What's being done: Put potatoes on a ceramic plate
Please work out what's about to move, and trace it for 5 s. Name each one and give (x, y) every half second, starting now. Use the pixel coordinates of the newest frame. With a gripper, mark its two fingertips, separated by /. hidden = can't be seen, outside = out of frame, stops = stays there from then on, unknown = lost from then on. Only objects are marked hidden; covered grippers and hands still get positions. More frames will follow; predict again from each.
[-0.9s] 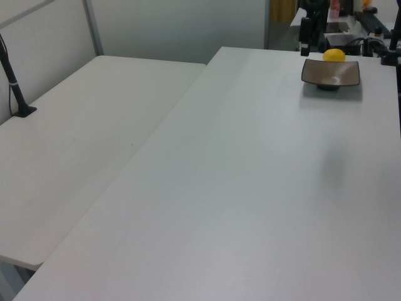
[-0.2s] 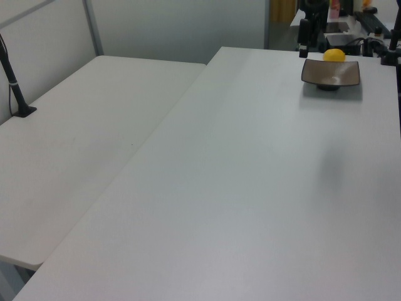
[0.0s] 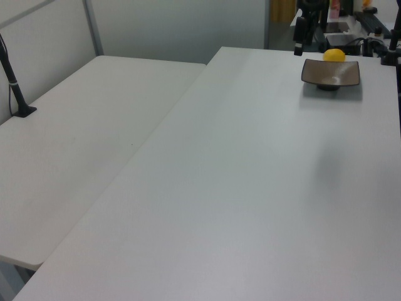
yellow potato: (334, 56) (334, 56) (334, 56) (334, 56) (334, 56) (334, 56) (334, 56) (334, 56) (334, 57) (333, 54) (332, 45)
gripper: (308, 47)/(299, 57) (308, 39)/(298, 50) (306, 34)/(294, 45) (312, 36)/(301, 49) (324, 33)/(319, 48) (332, 37)/(331, 52) (334, 43)/(335, 59) (334, 48)/(335, 64) (333, 52)/(335, 66) (332, 51)/(333, 62) (331, 41)/(333, 51)

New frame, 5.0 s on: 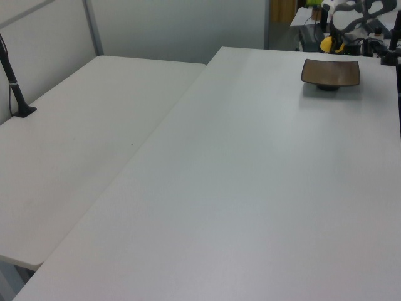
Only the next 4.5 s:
yellow potato: (332, 45) (334, 48) (330, 65) (327, 73) (329, 73) (333, 76) stops
gripper: (331, 41)/(332, 52) (333, 46)/(337, 54) (335, 49)/(340, 61) (333, 47)/(335, 59) (328, 47)/(327, 57) (320, 53)/(319, 62) (315, 48)/(313, 57) (317, 49)/(312, 60) (311, 65)/(304, 77) (309, 61)/(301, 73)

